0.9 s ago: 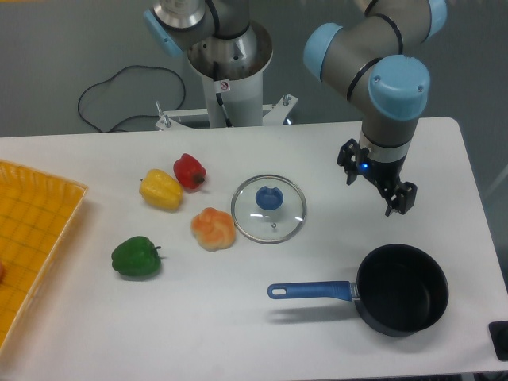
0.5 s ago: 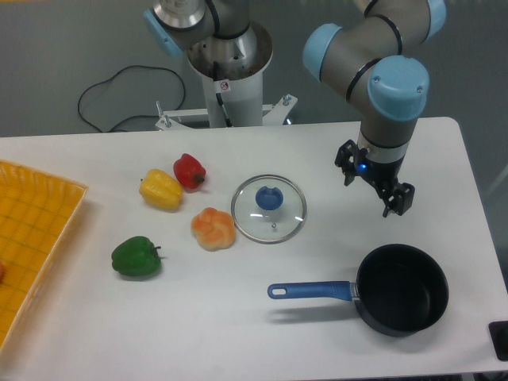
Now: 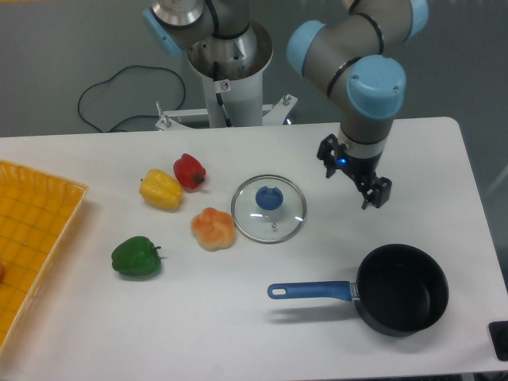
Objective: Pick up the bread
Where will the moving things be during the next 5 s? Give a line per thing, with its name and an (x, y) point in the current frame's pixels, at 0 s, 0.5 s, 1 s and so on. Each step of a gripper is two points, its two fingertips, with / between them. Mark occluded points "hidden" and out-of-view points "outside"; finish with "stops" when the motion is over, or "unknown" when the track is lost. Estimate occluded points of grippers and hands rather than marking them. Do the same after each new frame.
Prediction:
orange bread roll: (214, 229) (214, 229) (214, 229) (214, 229) (214, 229) (214, 229) (215, 231) (217, 234) (225, 235) (242, 233) (293, 208)
gripper: (365, 207)/(332, 179) (331, 198)/(296, 173) (278, 200)/(243, 179) (245, 222)/(211, 202) (240, 235)/(209, 215) (243, 237)/(213, 218) (243, 237)/(216, 219) (237, 235)/(223, 225) (231, 232)/(228, 231) (253, 232)/(250, 231) (307, 203)/(304, 201)

